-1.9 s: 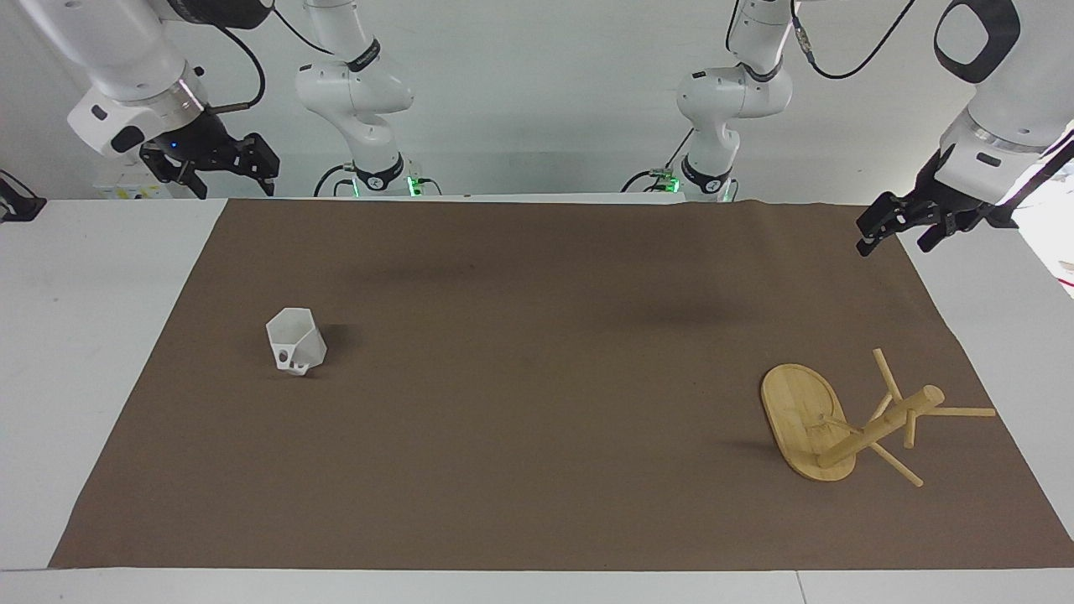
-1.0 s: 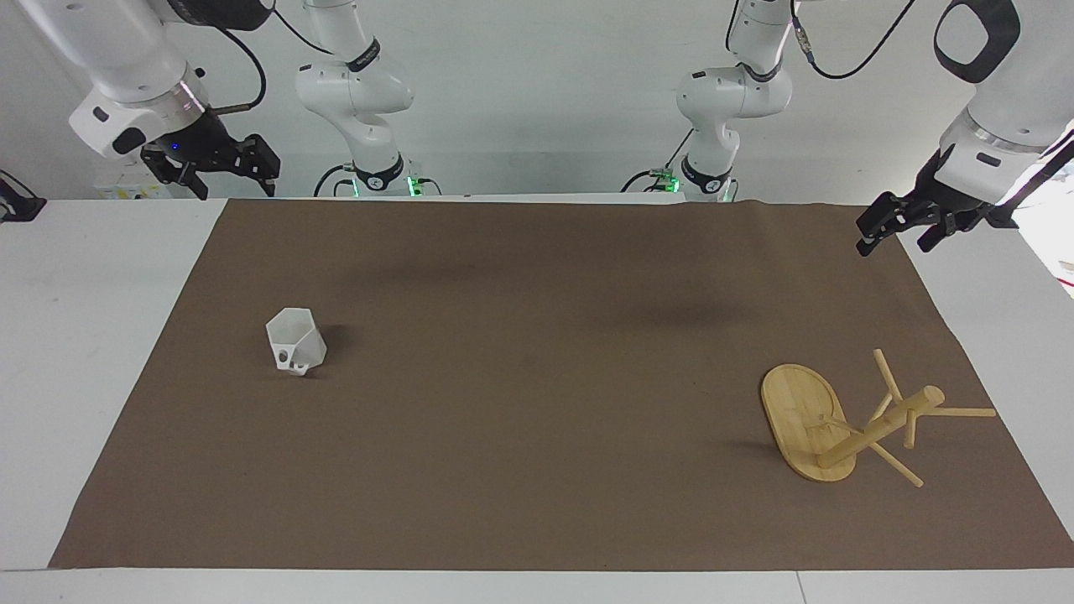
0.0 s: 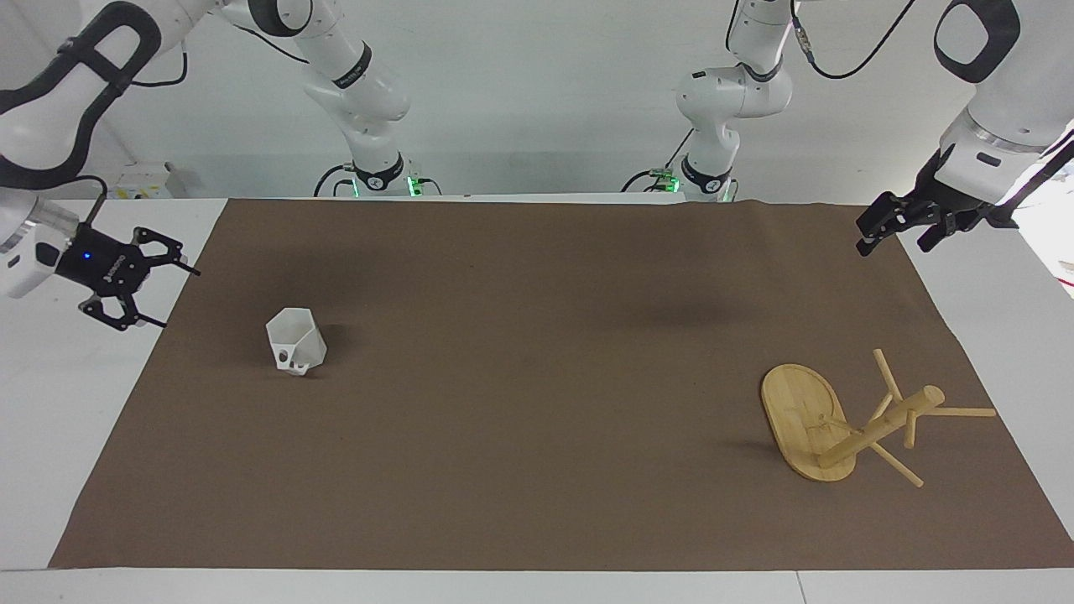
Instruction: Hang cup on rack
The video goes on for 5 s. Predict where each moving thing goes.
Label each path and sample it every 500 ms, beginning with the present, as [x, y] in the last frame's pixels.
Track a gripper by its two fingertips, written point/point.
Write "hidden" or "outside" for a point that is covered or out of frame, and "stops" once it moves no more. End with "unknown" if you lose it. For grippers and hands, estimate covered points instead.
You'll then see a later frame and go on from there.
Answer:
white faceted cup: [295, 341] [295, 341] [295, 341] [295, 341] [295, 341] [295, 341] [295, 341] [298, 341] [339, 339] [451, 336] [540, 342]
robot's left gripper: [868, 249]/[925, 244] [868, 249]/[925, 244] [868, 249]/[925, 244] [868, 249]/[925, 244] [868, 249]/[925, 244] [868, 249]/[925, 244] [868, 249]/[925, 244] [868, 249]/[925, 244] [868, 249]/[925, 244] [866, 250]/[923, 245] [749, 269]/[797, 252]
robot's right gripper: [164, 322]/[196, 275] [216, 364]/[231, 318] [254, 363]/[265, 322] [280, 364]/[287, 323] [292, 364]/[297, 323] [298, 363]/[303, 324] [302, 363]/[306, 324] [315, 361]/[318, 327] [347, 359]/[346, 327] [486, 359]/[484, 321] [552, 368]/[553, 330]

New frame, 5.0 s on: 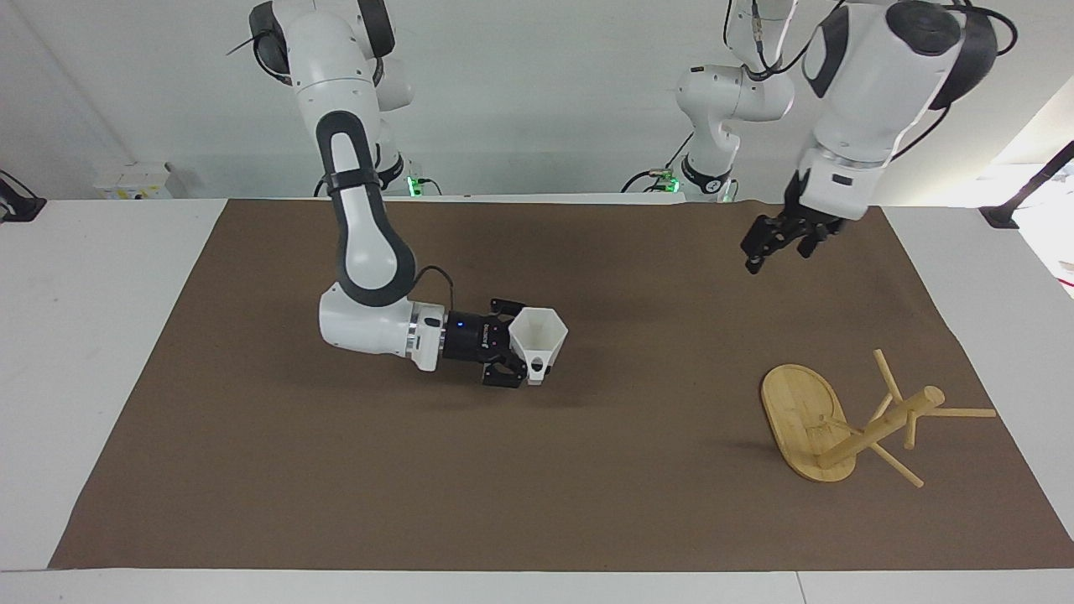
white faceted cup: [539, 342] [577, 337] [574, 341] [576, 342] [577, 343] [580, 348] [647, 385] [727, 422] [763, 418] [795, 409] [815, 409]
robot's left gripper: [756, 269]/[804, 253] [646, 294]/[690, 276] [612, 323]/[656, 305] [594, 333]/[628, 321] [594, 337]/[596, 336] [596, 338]/[598, 337] [650, 366]/[651, 365] [743, 408]/[744, 407] [771, 401]/[771, 400] [797, 387]/[797, 386] [816, 388]/[816, 387]
robot's right gripper: [550, 368]/[550, 330] [586, 363]/[587, 326] [583, 366]/[585, 328] [584, 367]/[586, 329] [585, 369]/[588, 332] [574, 375]/[579, 328] [468, 379]/[472, 332] [348, 349]/[349, 305] [260, 315]/[278, 267] [217, 273]/[263, 233] [200, 219]/[263, 207]

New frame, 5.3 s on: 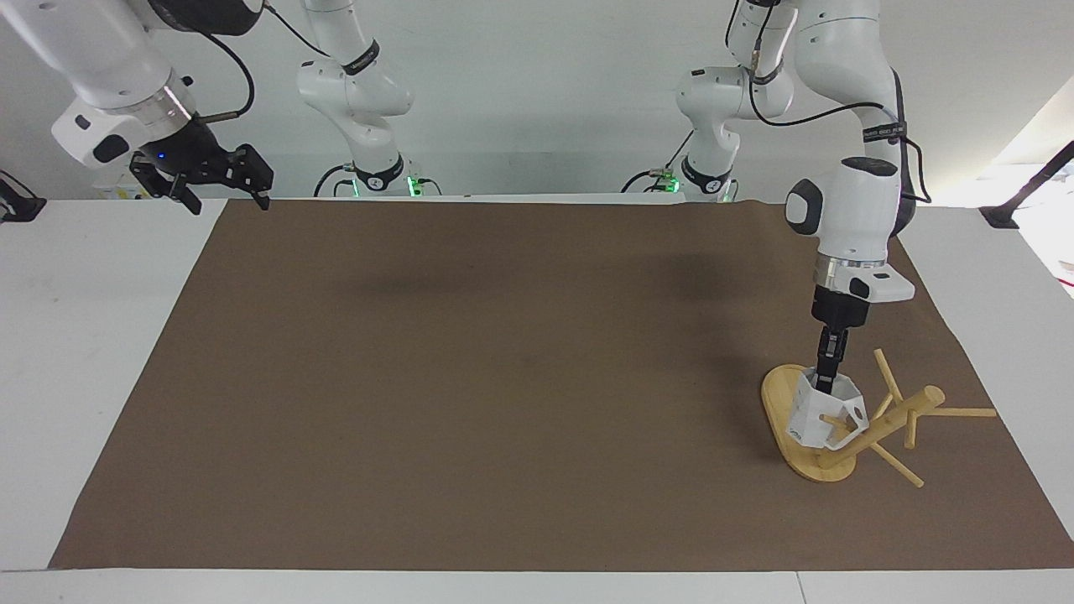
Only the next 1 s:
white faceted cup: [826, 411] [826, 439] [826, 435]
robot's left gripper: [827, 391]/[828, 389] [820, 392]/[825, 373] [817, 338]/[837, 310]

